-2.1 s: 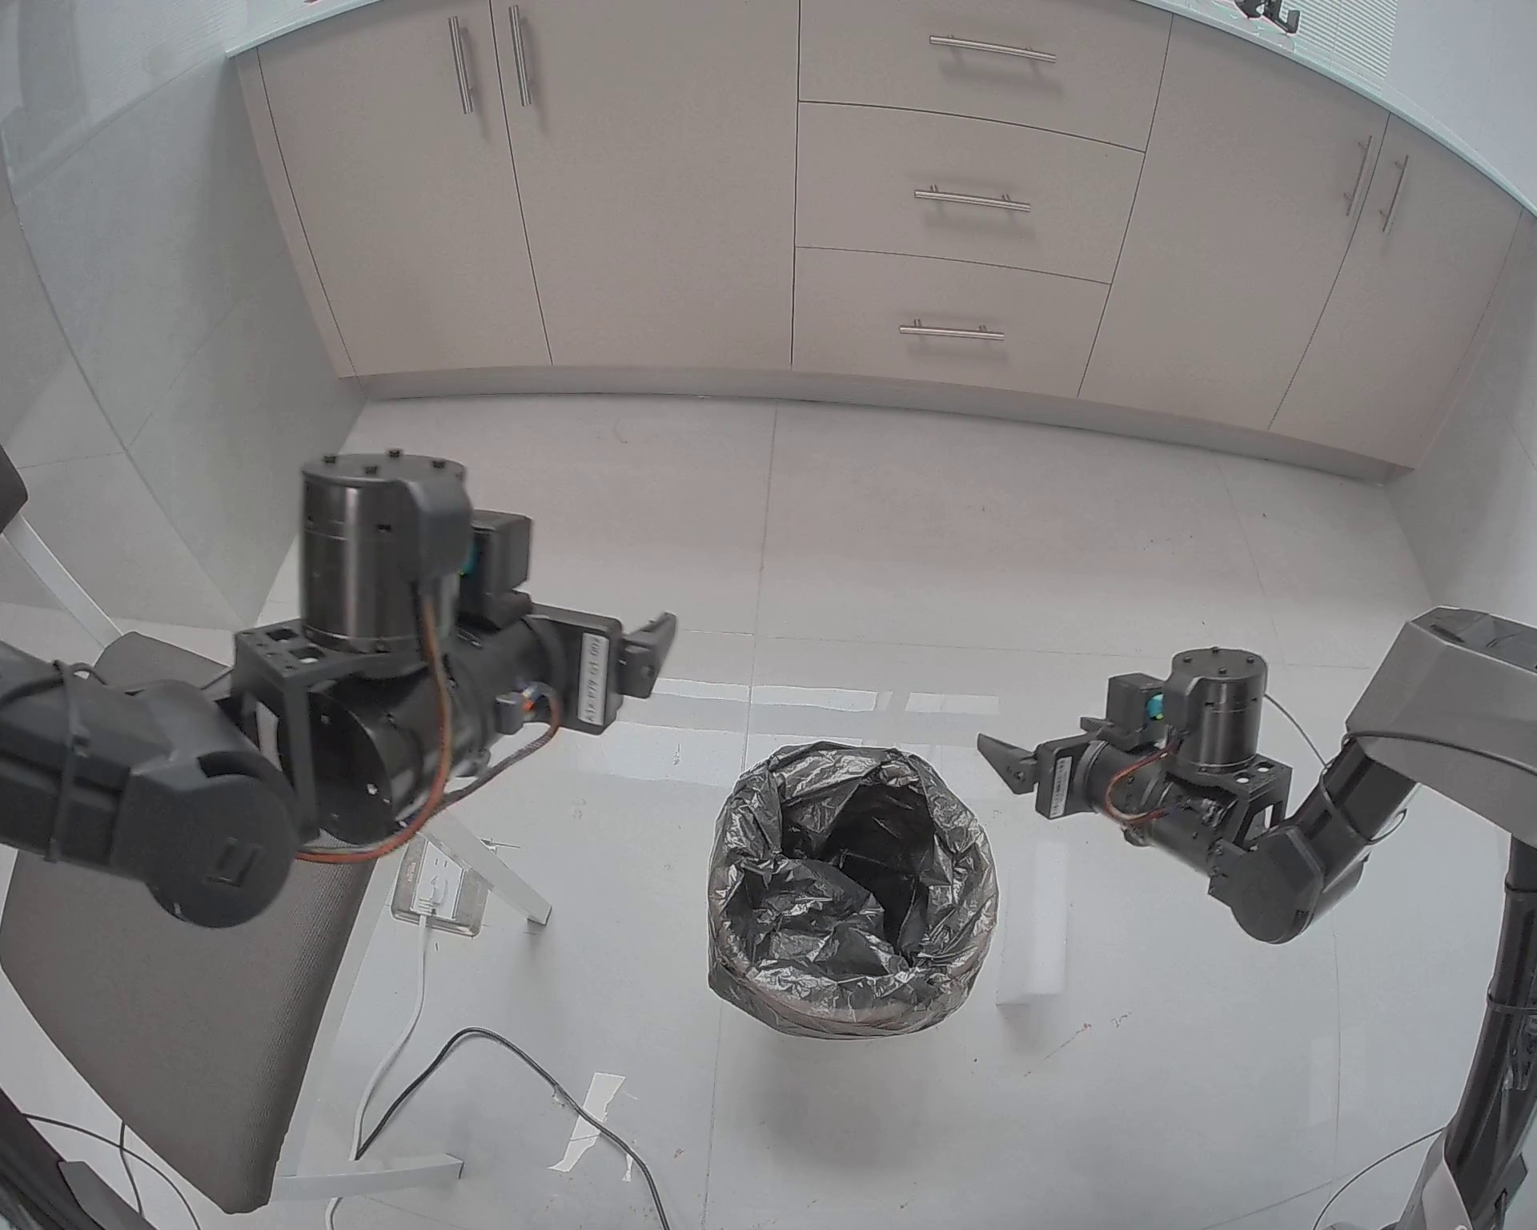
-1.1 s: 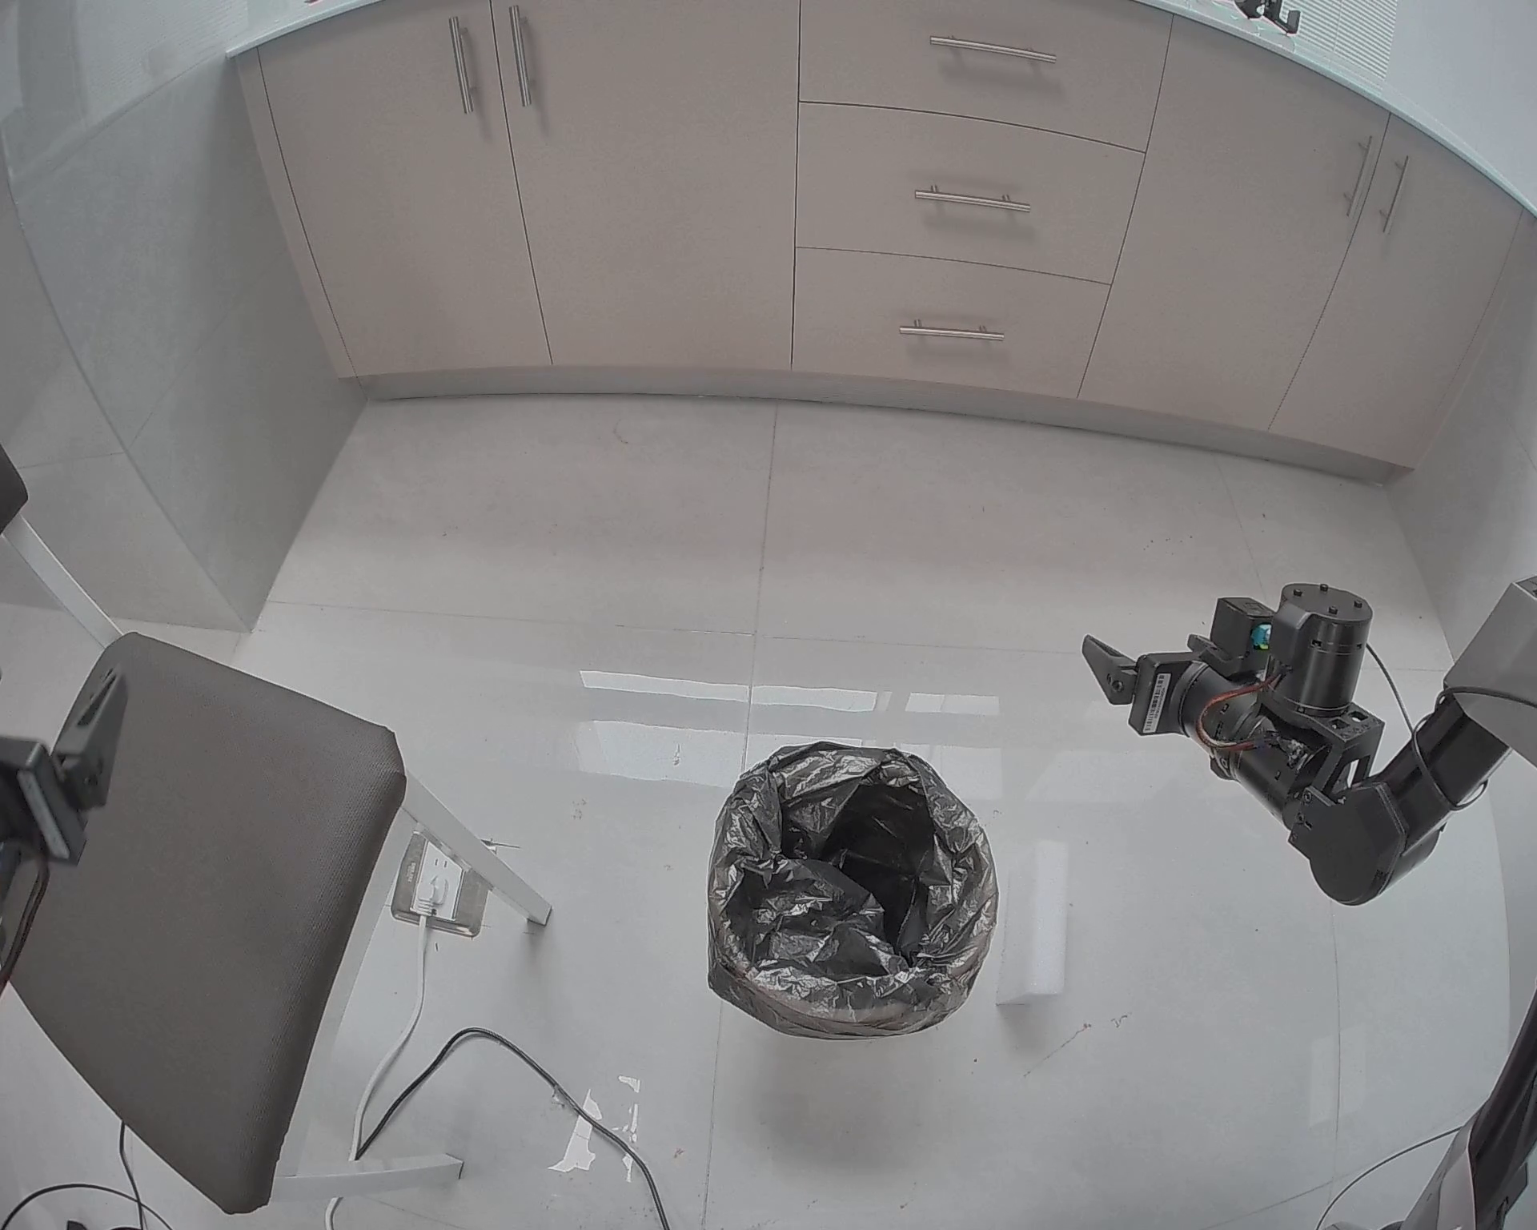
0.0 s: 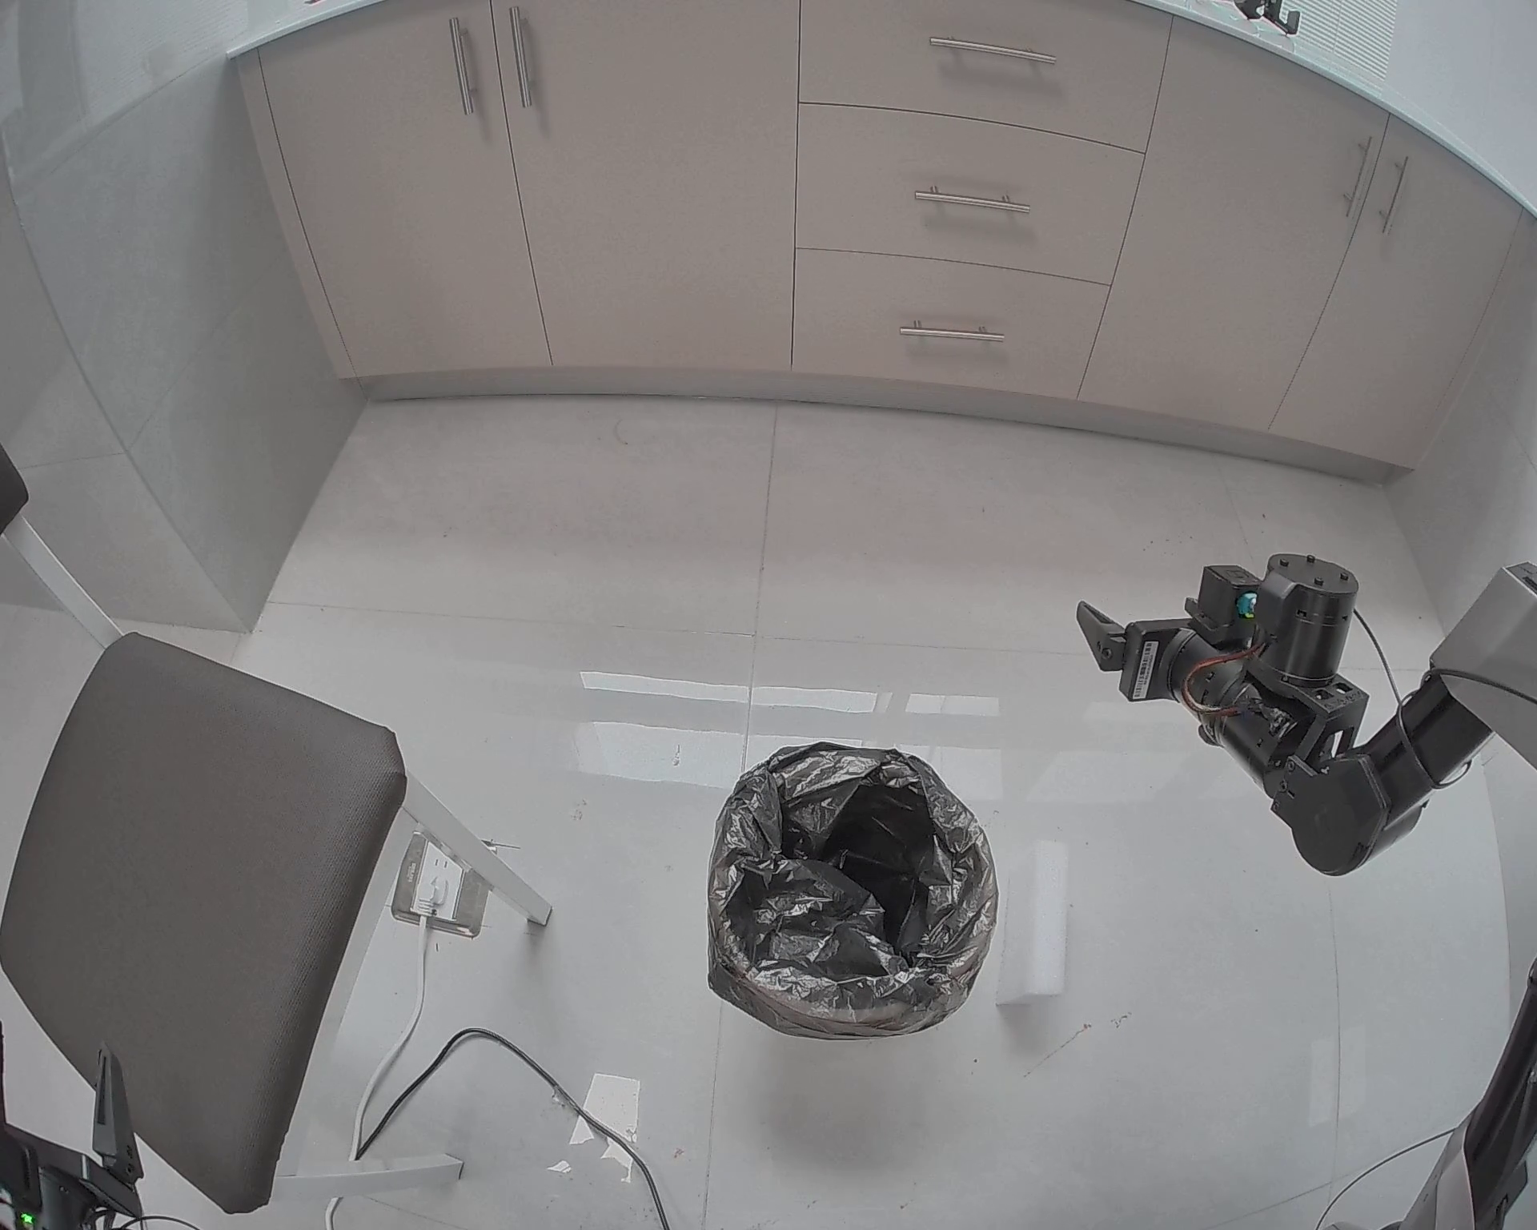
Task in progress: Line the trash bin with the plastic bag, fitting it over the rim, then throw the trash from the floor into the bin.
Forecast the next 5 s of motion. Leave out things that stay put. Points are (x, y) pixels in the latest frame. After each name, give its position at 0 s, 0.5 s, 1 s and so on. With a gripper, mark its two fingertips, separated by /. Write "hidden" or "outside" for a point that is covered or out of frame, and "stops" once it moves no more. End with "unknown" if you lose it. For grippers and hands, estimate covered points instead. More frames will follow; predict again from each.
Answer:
white foam block: (1033, 920) (1033, 920) (1033, 920) (1033, 920) (1033, 920) (1033, 920) (1033, 920) (1035, 922) (1049, 933) (1063, 942) (1077, 920)
robot's left gripper: (1, 1025)/(109, 1052) (43, 1030)/(153, 1076) stops
robot's right gripper: (1089, 611)/(1190, 607) (1048, 622)/(1146, 615) (1023, 611)/(1117, 606) (1017, 591)/(1107, 588) (1012, 673)/(1099, 665) (1019, 768)/(1102, 754) (1025, 893)/(1105, 874) (1018, 919)/(1096, 899) (1046, 949)/(1072, 942) (1057, 981)/(1085, 972) (1067, 944)/(1096, 936)

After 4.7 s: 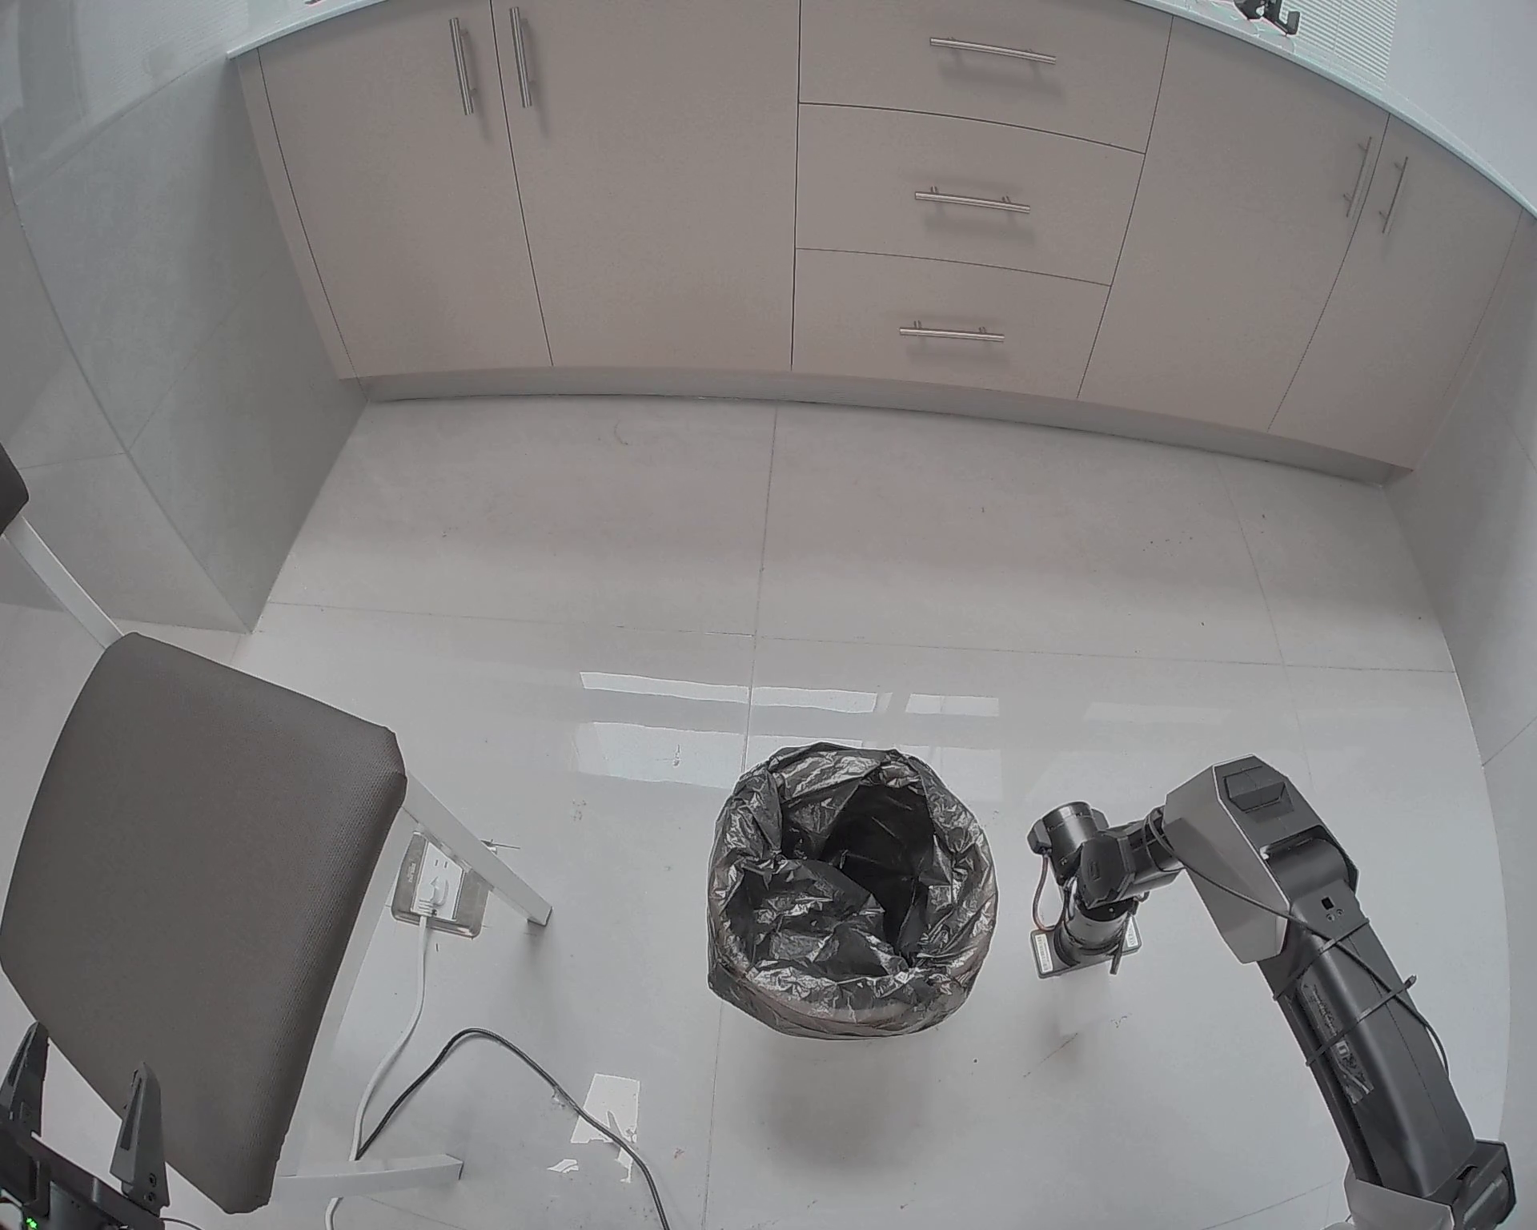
white foam block: (1071, 942) (1081, 906) (1127, 806) (1086, 728) (991, 737) (935, 764) (892, 792) (857, 816) (857, 834) (855, 882) (855, 882)
robot's left gripper: (46, 1033)/(148, 1070) (46, 1033)/(146, 1069) (42, 1032)/(142, 1067) (60, 1035)/(167, 1084) (71, 1039)/(181, 1095) stops
robot's right gripper: (1066, 971)/(1094, 963) (1067, 927)/(1096, 919) (1110, 832)/(1142, 827) (1082, 748)/(1117, 741) (981, 766)/(1023, 745) (916, 831)/(958, 805) (862, 840)/(903, 817) (842, 836)/(882, 812) (845, 844)/(884, 820) (803, 868)/(912, 801) (824, 846)/(877, 814)

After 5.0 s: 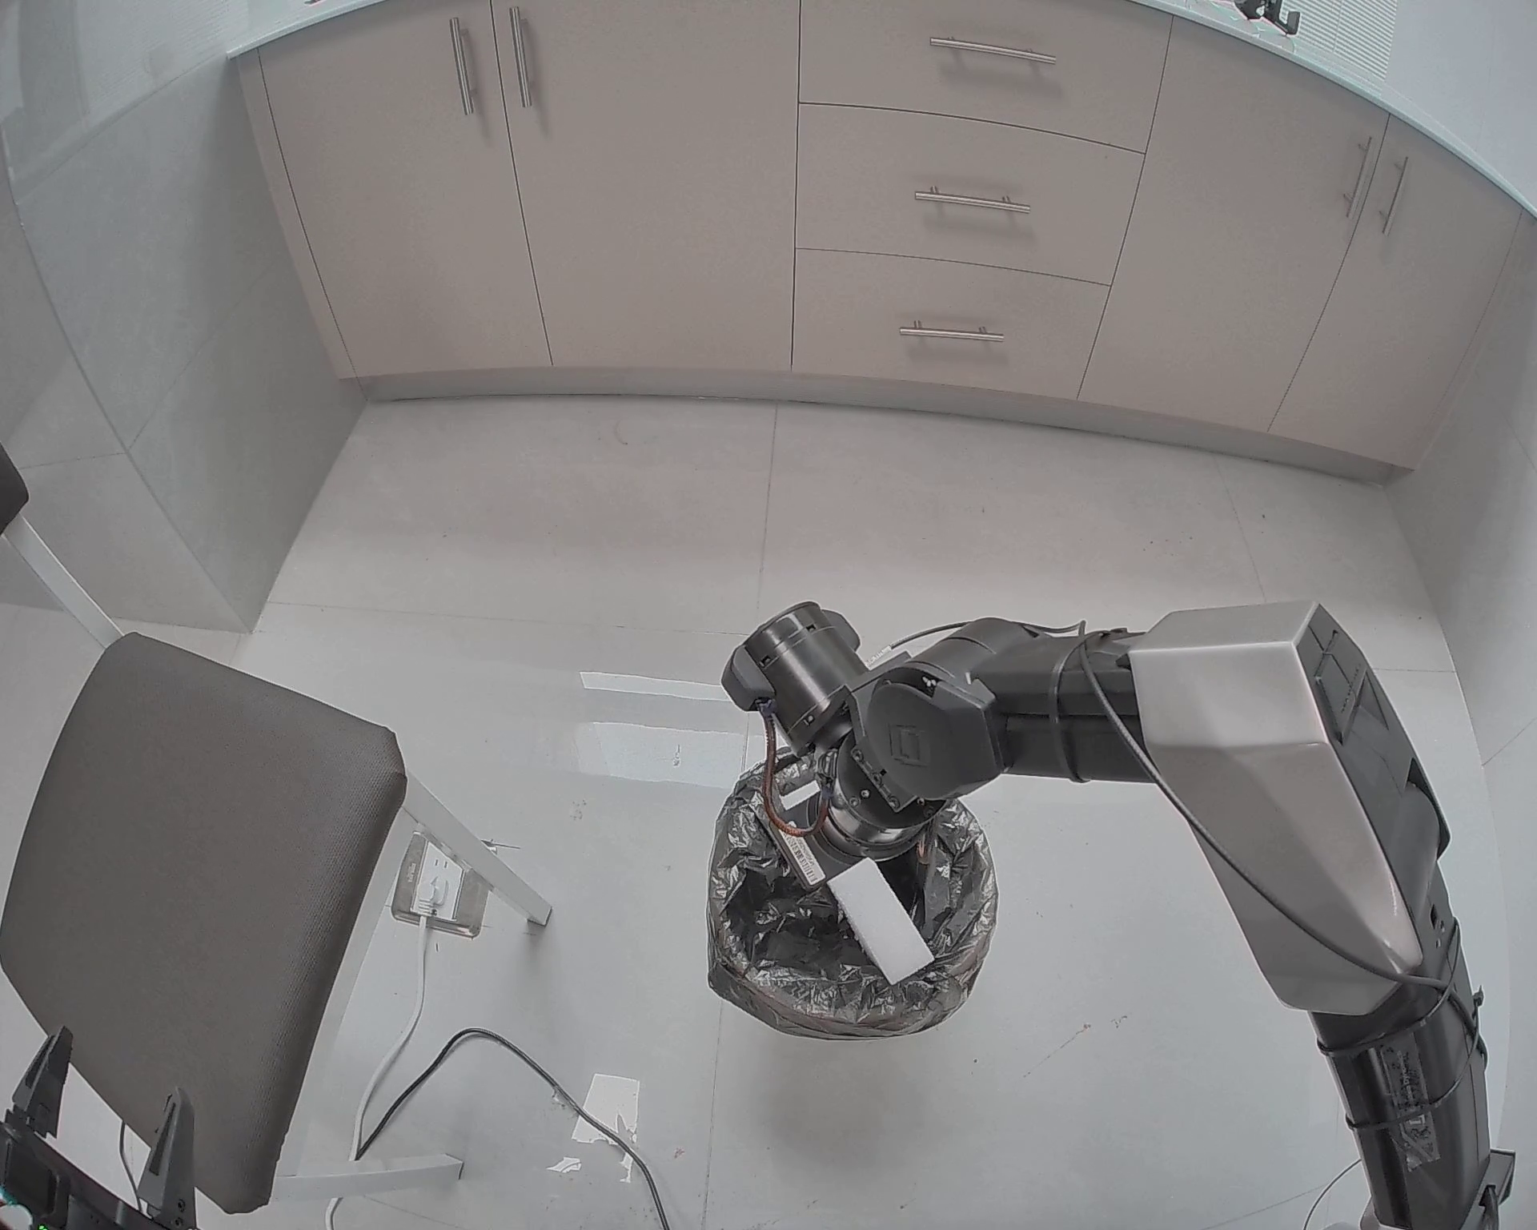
white foam block: (855, 882) (854, 880) (853, 878) (853, 877) (855, 886) (855, 903) stops
robot's right gripper: (824, 846)/(877, 814) (837, 823)/(842, 820) (831, 825)/(836, 822) (827, 824)/(832, 821) (833, 841)/(838, 838) (838, 864)/(843, 861) (854, 899)/(858, 897) (856, 923)/(860, 920) (846, 915)/(849, 912) (837, 890)/(840, 887) (850, 831)/(854, 828)

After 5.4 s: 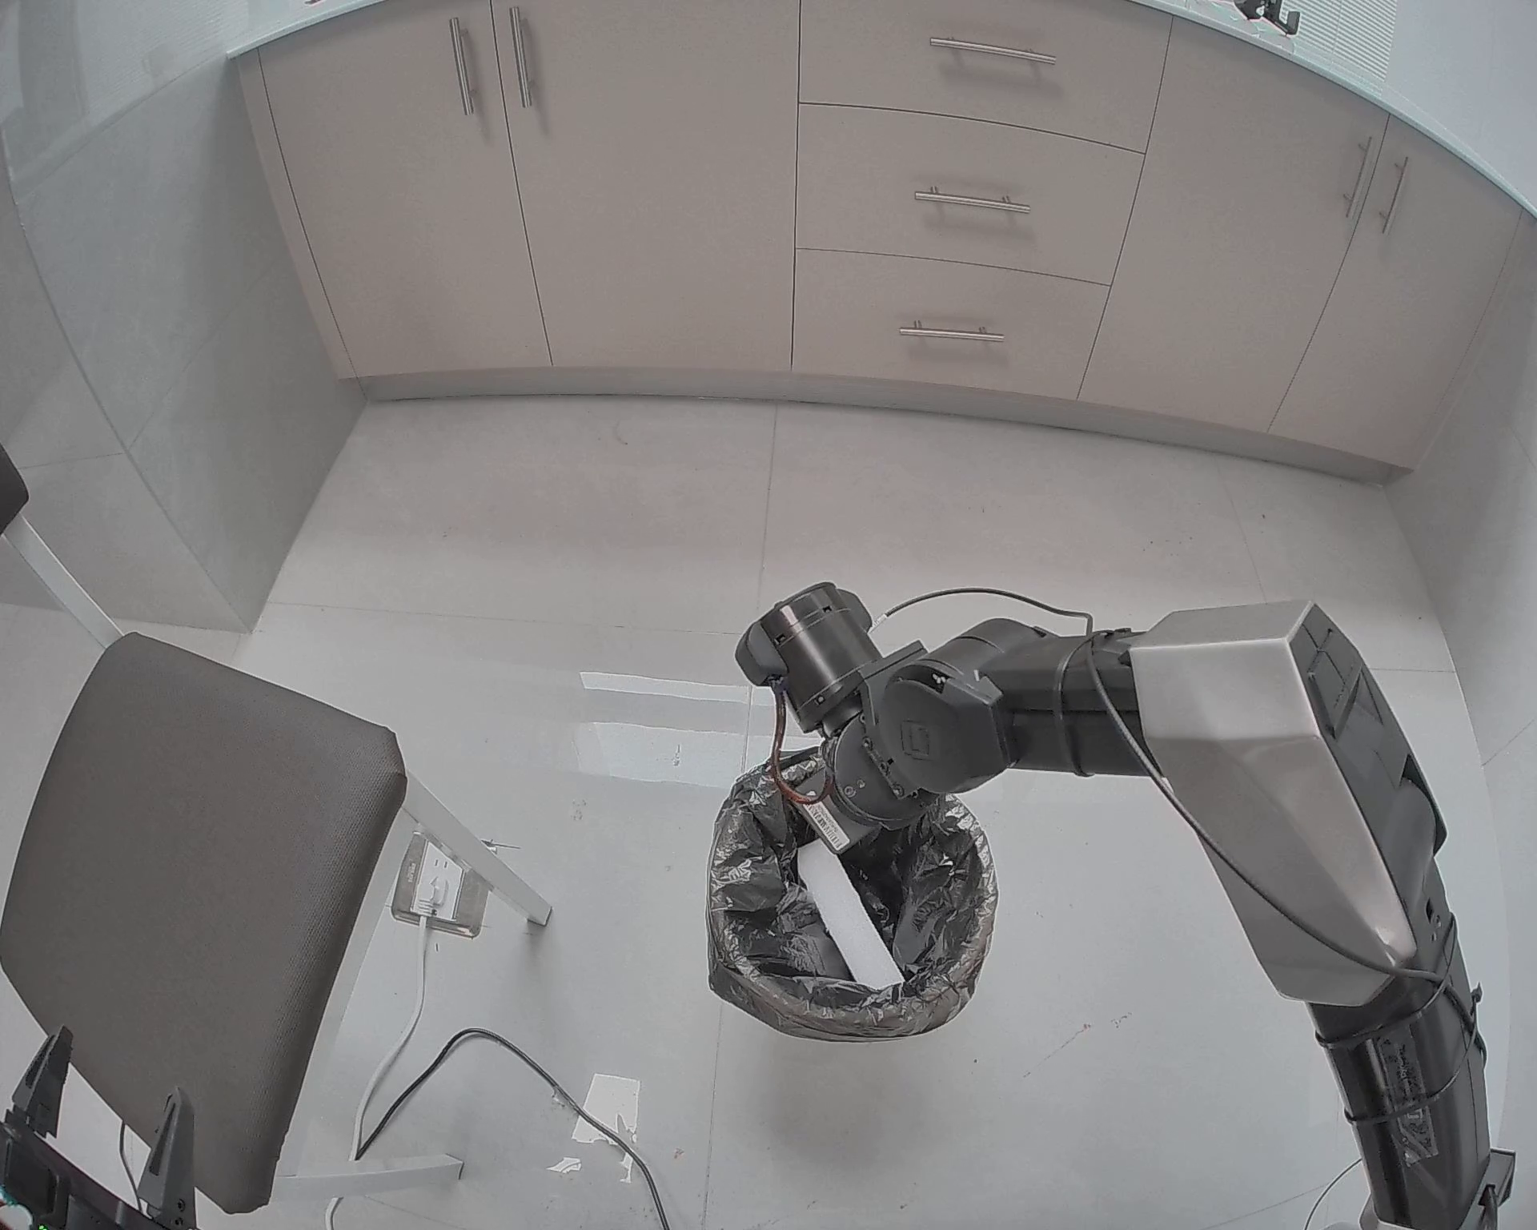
robot's right gripper: (875, 779)/(879, 776) (842, 851)/(846, 848) (812, 863)/(816, 860) (824, 861)/(827, 859) (830, 870)/(833, 867) (836, 836)/(840, 833) (1011, 817)/(1014, 812) (1417, 629)/(1420, 623) outside stops

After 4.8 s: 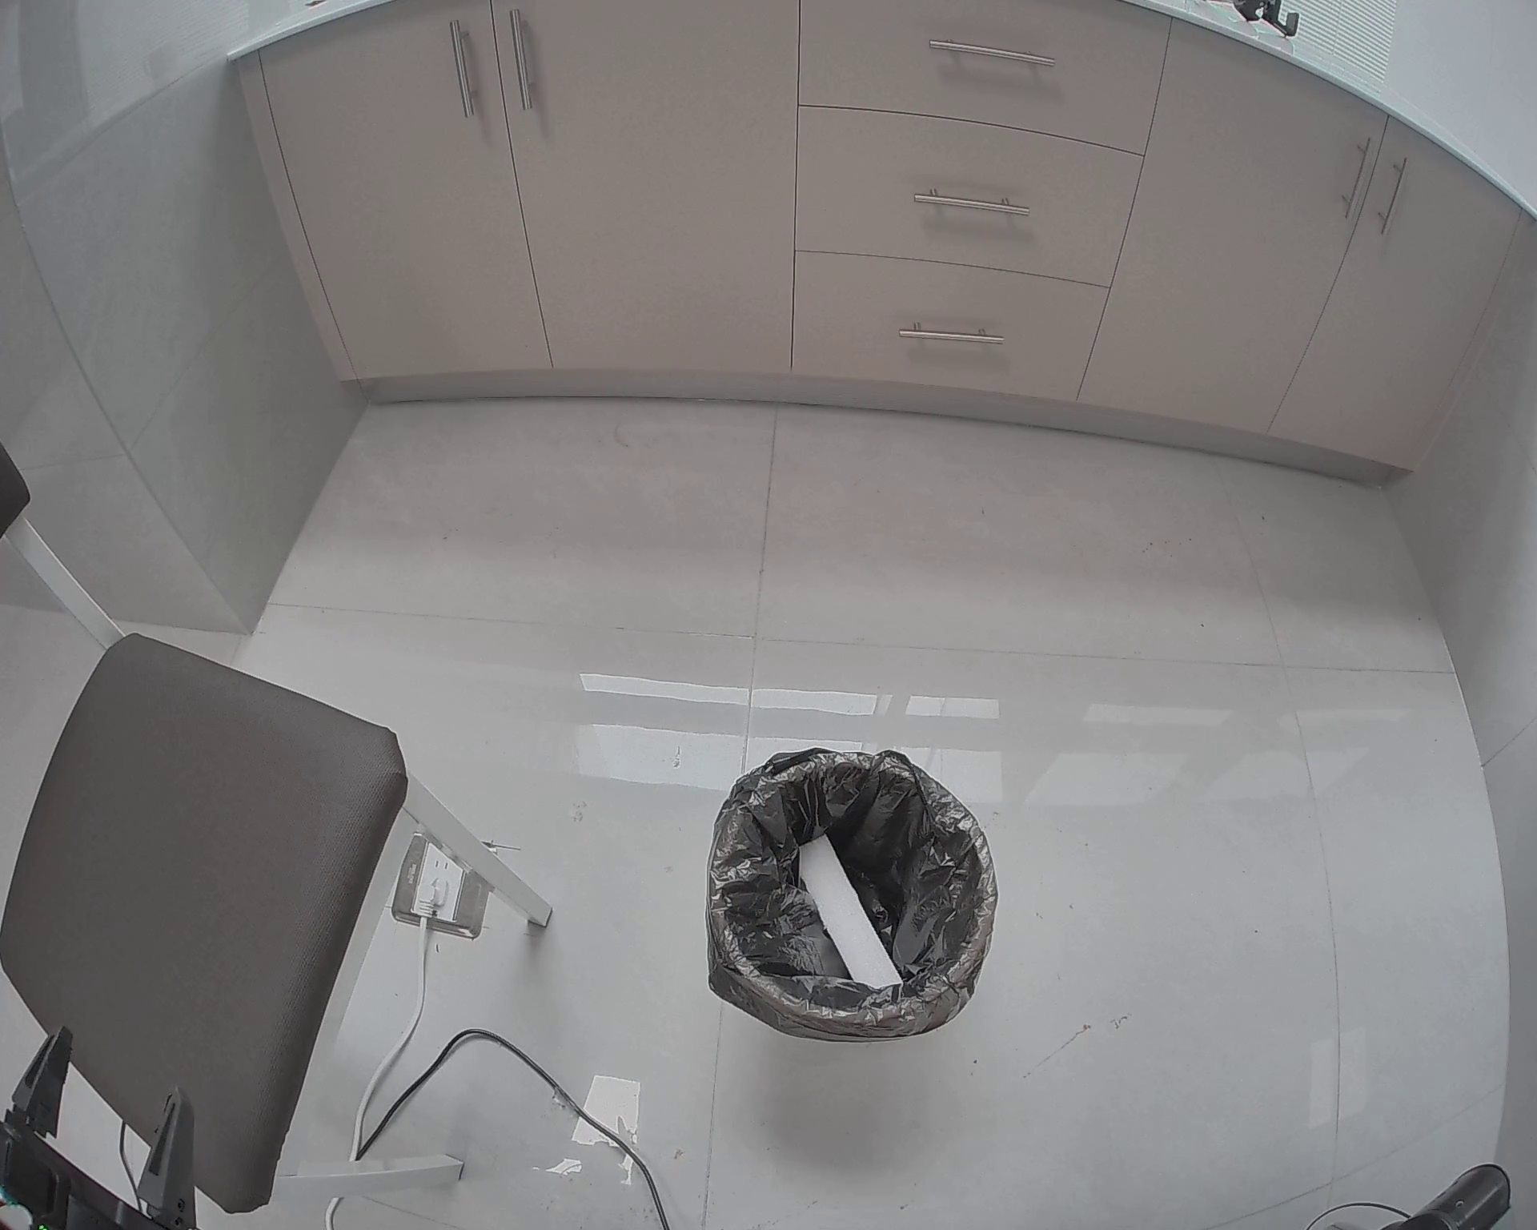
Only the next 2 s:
robot's right gripper: outside outside (1497, 1001)/(1500, 999) (1476, 1019)/(1480, 1016) (1479, 1017)/(1483, 1015)

